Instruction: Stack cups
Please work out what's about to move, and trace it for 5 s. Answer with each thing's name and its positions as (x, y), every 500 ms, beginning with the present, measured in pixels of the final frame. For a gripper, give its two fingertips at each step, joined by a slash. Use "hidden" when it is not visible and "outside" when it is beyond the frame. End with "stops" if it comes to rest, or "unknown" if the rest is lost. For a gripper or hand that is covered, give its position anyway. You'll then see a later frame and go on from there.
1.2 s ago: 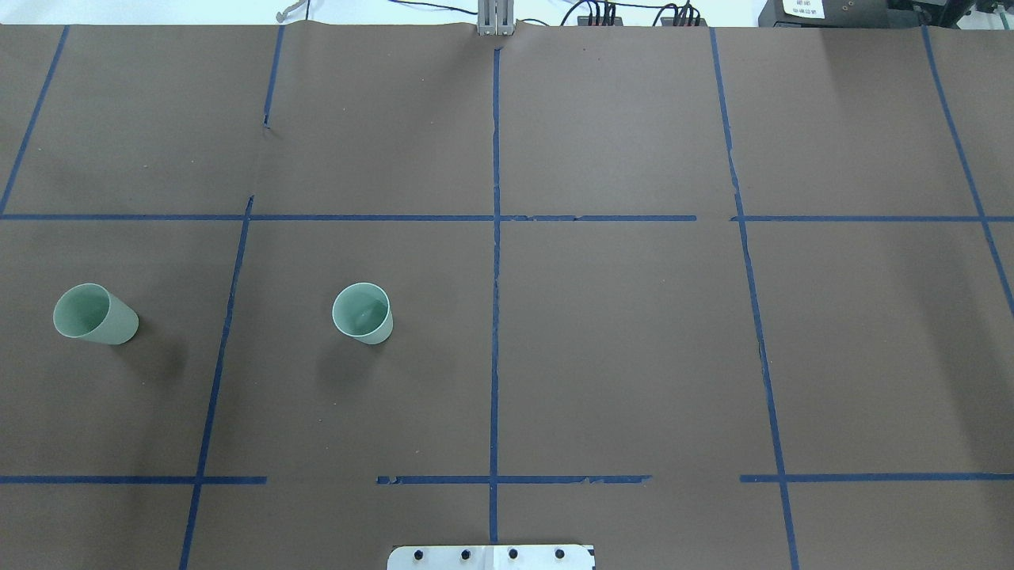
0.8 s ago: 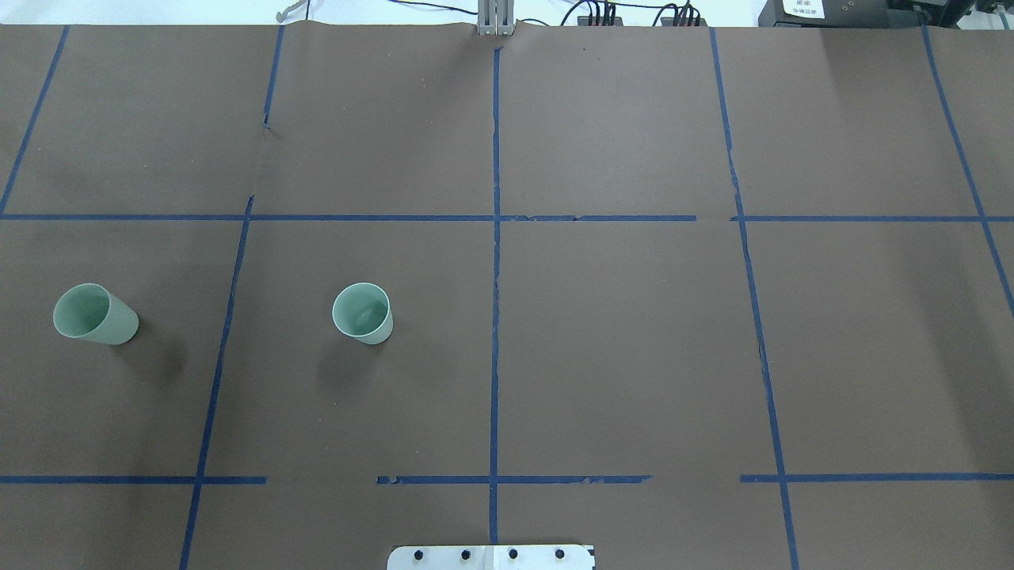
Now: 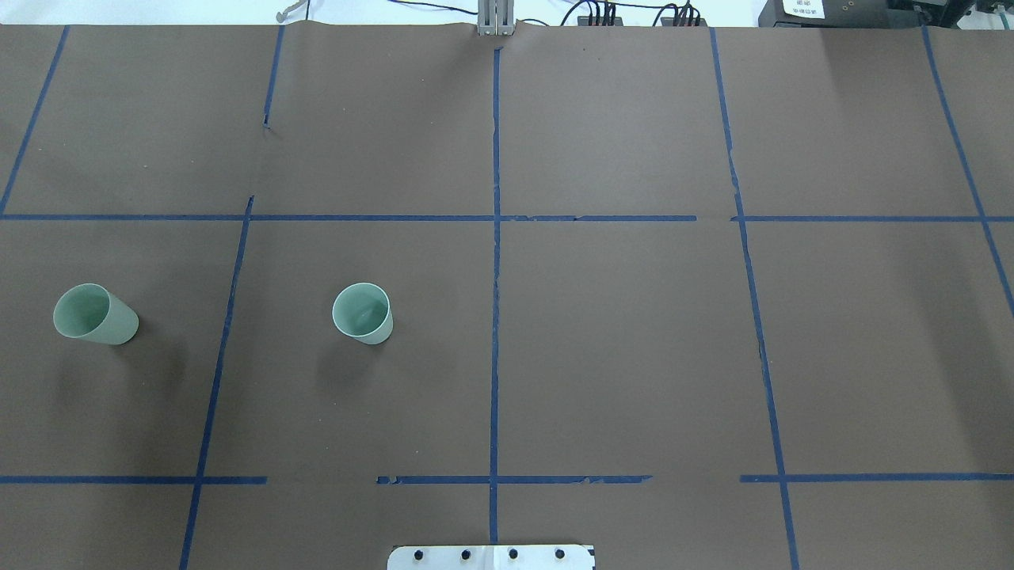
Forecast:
pale green cup: (95, 315) (95, 315) (96, 314) (101, 305) (107, 296) (148, 246) (238, 221) (315, 250) (342, 278) (348, 291) (351, 299)
robot's left gripper: outside outside/(35, 270) (15, 292)/(73, 287) (47, 301)/(70, 299) (65, 297)/(66, 297) (106, 246)/(107, 245) (202, 206)/(203, 205) (287, 259)/(289, 258) (310, 283)/(311, 283) (312, 291)/(316, 290) (285, 297)/(341, 273)

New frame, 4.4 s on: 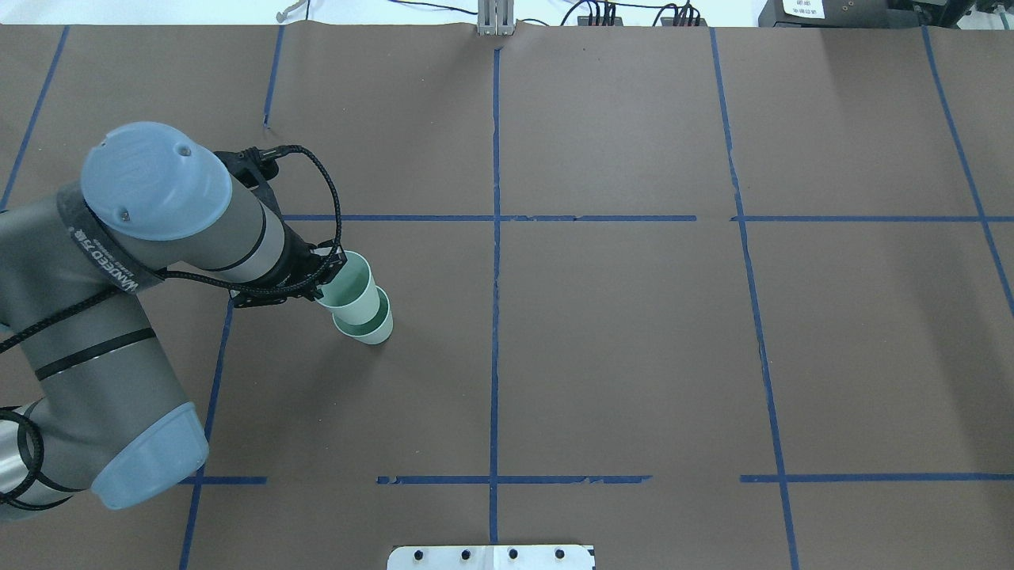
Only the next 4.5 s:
pale green cup: (347, 288) (350, 297) (354, 306) stops
robot's left gripper: (313, 291)/(315, 290) (295, 296)/(333, 280) (262, 287)/(329, 264) (101, 232)/(173, 230) outside outside outside stops

